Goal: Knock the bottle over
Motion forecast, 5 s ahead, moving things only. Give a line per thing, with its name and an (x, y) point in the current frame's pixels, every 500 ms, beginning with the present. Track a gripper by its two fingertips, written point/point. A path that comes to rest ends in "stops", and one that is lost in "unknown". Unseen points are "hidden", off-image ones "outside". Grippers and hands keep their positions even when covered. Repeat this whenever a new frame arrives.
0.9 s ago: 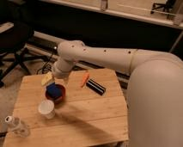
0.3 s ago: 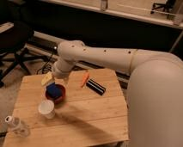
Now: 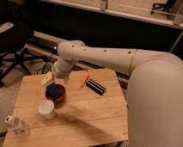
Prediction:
clear plastic bottle: (18, 127) (18, 127) (18, 127) (18, 127) (18, 127) (18, 127) (19, 127) (19, 127) (24, 126) (44, 129) hidden
robot's right gripper: (42, 87)/(62, 83) (42, 87)/(62, 83) (41, 87)/(62, 83) (29, 90)/(50, 84) (5, 101)/(16, 94) outside outside outside (7, 129)/(7, 127) (27, 119)/(28, 117) (25, 120)/(33, 111)

